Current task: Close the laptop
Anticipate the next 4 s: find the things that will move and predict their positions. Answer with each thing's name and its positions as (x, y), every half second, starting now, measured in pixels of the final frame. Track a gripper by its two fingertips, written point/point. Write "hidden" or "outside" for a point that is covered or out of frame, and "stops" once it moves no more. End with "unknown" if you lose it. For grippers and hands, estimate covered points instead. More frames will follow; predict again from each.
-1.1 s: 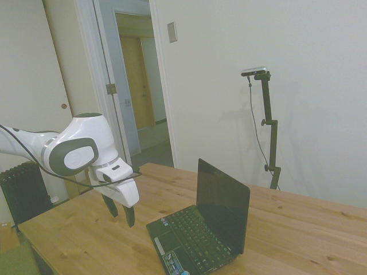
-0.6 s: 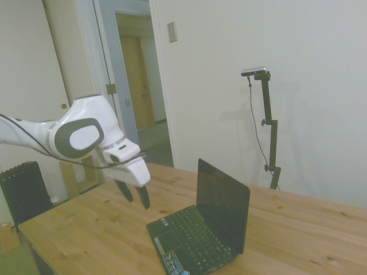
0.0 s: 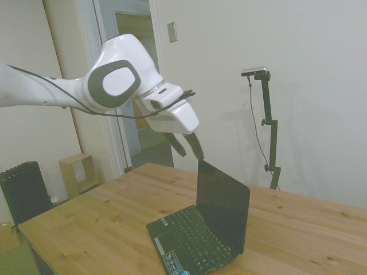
black laptop: (202, 222) (202, 222) (202, 222) (202, 222) (202, 222) (202, 222) (199, 222) (193, 233) (193, 239)
gripper: (197, 158)/(181, 155) (242, 149)/(224, 143) (251, 168)/(234, 157) (243, 181)/(227, 168) (242, 180)/(230, 171) (235, 178)/(232, 175) (214, 179)/(214, 179) (173, 184)/(173, 184) (150, 232)/(150, 232)

